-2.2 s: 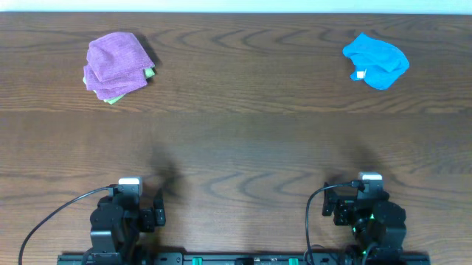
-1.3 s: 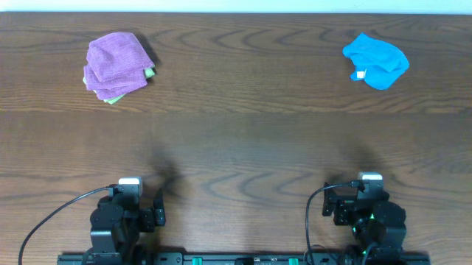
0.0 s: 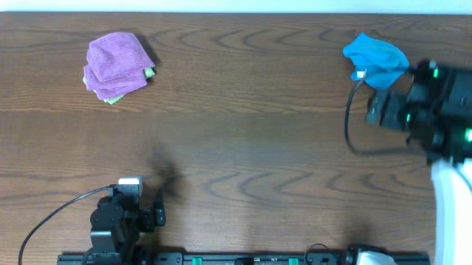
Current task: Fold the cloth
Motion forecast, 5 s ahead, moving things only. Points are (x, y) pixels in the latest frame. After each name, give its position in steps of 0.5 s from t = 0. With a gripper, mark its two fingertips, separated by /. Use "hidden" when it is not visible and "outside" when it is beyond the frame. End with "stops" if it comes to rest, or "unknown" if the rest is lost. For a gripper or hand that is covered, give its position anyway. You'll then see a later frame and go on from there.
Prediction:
blue cloth: (377, 61) (377, 61) (377, 61) (376, 61) (380, 63) (353, 86) (306, 145) (272, 125) (266, 105) (267, 101) (267, 101)
robot's right gripper: (369, 102)/(411, 111) (383, 53)/(420, 64) (374, 52)/(406, 60) (380, 59)/(398, 64) (394, 57)/(394, 57) (355, 74)/(355, 74) (317, 147)/(317, 147) (276, 135)/(276, 135) (294, 95)/(330, 87) (293, 112)/(313, 117) (295, 113)/(297, 114)

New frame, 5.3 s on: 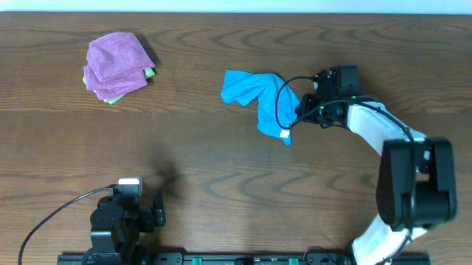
blue cloth: (267, 101) (295, 101) (282, 101) (294, 110) (296, 114) stops
robot's left gripper: (123, 190)/(160, 191) (123, 190)/(159, 191) (118, 191)/(155, 191) (120, 190)/(157, 190) (139, 174)/(173, 178) (171, 138)/(200, 141) (216, 138)/(236, 123) (257, 151)/(276, 134) (269, 160)/(288, 141) (270, 156)/(289, 136) (280, 154)/(293, 139)
robot's right gripper: (297, 109)/(297, 109) (322, 73)/(322, 73) (290, 77)/(290, 77) (341, 88)/(350, 89) (359, 106)/(384, 112) (358, 100)/(382, 108) (354, 100)/(377, 108) stops

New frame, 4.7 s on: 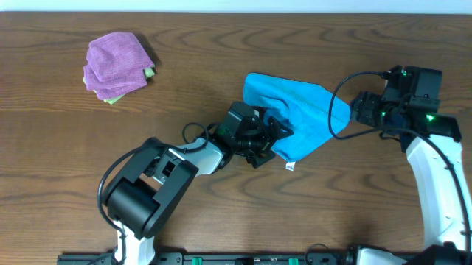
blue cloth: (296, 114) (296, 114) (292, 112) (282, 109) (273, 111) (266, 114) (266, 114) (266, 106) (266, 69) (260, 54) (257, 71)
robot's left gripper: (275, 154)/(292, 133) (283, 154)/(291, 145) (278, 142)/(279, 141) (248, 122)/(248, 122) (232, 141)/(233, 141) (223, 133)/(223, 132) (226, 135)/(227, 134) (226, 134)/(227, 133) (216, 54)/(217, 53) (204, 42)/(205, 42) (201, 72)/(201, 72)
robot's right gripper: (351, 103)/(375, 111) (351, 103)/(375, 111) (349, 105)/(374, 114) (327, 117)/(346, 126) (318, 121)/(335, 132) (310, 128)/(325, 139) (300, 132)/(310, 141) (301, 127)/(301, 127) (317, 35)/(317, 35) (311, 17)/(311, 17) (304, 62)/(304, 62)

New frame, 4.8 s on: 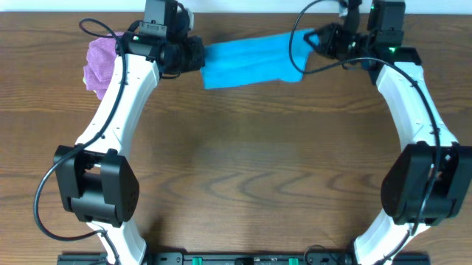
blue cloth: (257, 60) (258, 87) (259, 105) (259, 123) (260, 118) (260, 108) (260, 99) stops
robot's left gripper: (201, 59)/(202, 59) (201, 90)/(202, 90) (208, 132)/(209, 132) (211, 162)/(212, 162) (215, 132)/(216, 132) (213, 93)/(213, 93) (210, 84)/(211, 84) (205, 91)/(211, 89) (193, 95)/(216, 87) (209, 79)/(210, 79) (226, 91)/(226, 90)
robot's right gripper: (305, 40)/(305, 40) (306, 84)/(306, 84) (305, 116)/(305, 116) (303, 157)/(303, 157) (306, 123)/(306, 123) (306, 93)/(306, 93) (303, 85)/(303, 85) (300, 86)/(302, 86) (291, 91)/(315, 94) (298, 91)/(328, 100) (293, 104)/(316, 119)

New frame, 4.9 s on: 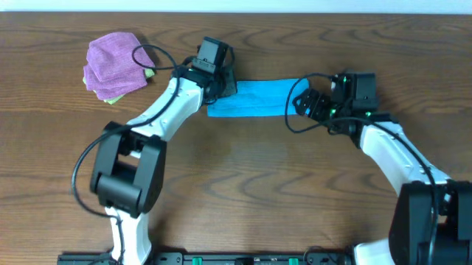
blue cloth: (260, 98) (260, 98) (259, 97) (258, 95) (258, 97) (251, 97) (237, 99) (229, 97) (222, 99) (214, 101) (206, 105)
robot's left gripper: (227, 86)/(227, 86) (224, 94)/(225, 94) (223, 96)/(224, 96) (222, 99)/(223, 99) (222, 101)/(222, 101) (221, 101)/(222, 101) (218, 101)/(218, 101) (214, 78)/(215, 78) (187, 63)/(188, 63) (175, 56)/(175, 56) (171, 56)/(171, 56)
robot's right gripper: (294, 101)/(319, 114) (289, 103)/(310, 121) (280, 94)/(297, 108) (286, 93)/(289, 95) (289, 96)/(289, 96) (277, 87)/(277, 87) (252, 91)/(252, 91) (245, 84)/(245, 84) (233, 88)/(233, 88) (217, 96)/(217, 96) (199, 111)/(204, 106)

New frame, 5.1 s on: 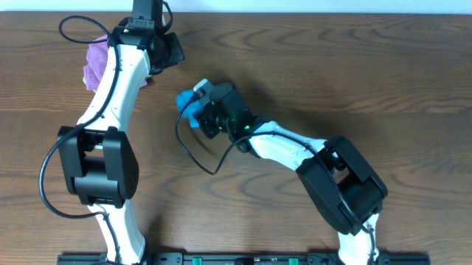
blue cloth: (204, 105) (207, 105) (207, 105) (207, 105) (207, 105) (208, 105) (210, 104) (212, 103) (208, 86) (203, 65) (149, 21)
robot's left gripper: (171, 56)/(171, 56) (167, 57)/(170, 56) (142, 61)/(174, 49) (141, 86)/(172, 71) (151, 117)/(180, 100) (178, 132)/(198, 111) (191, 133)/(208, 109) (195, 125)/(211, 107) (205, 111)/(206, 110) (203, 66)/(204, 66) (144, 21)/(144, 20)
robot's right gripper: (192, 116)/(203, 107) (183, 134)/(207, 112) (195, 116)/(224, 96) (273, 117)/(308, 108) (315, 191)/(349, 185) (319, 191)/(352, 186) (317, 198)/(350, 195) (316, 206)/(349, 204) stops

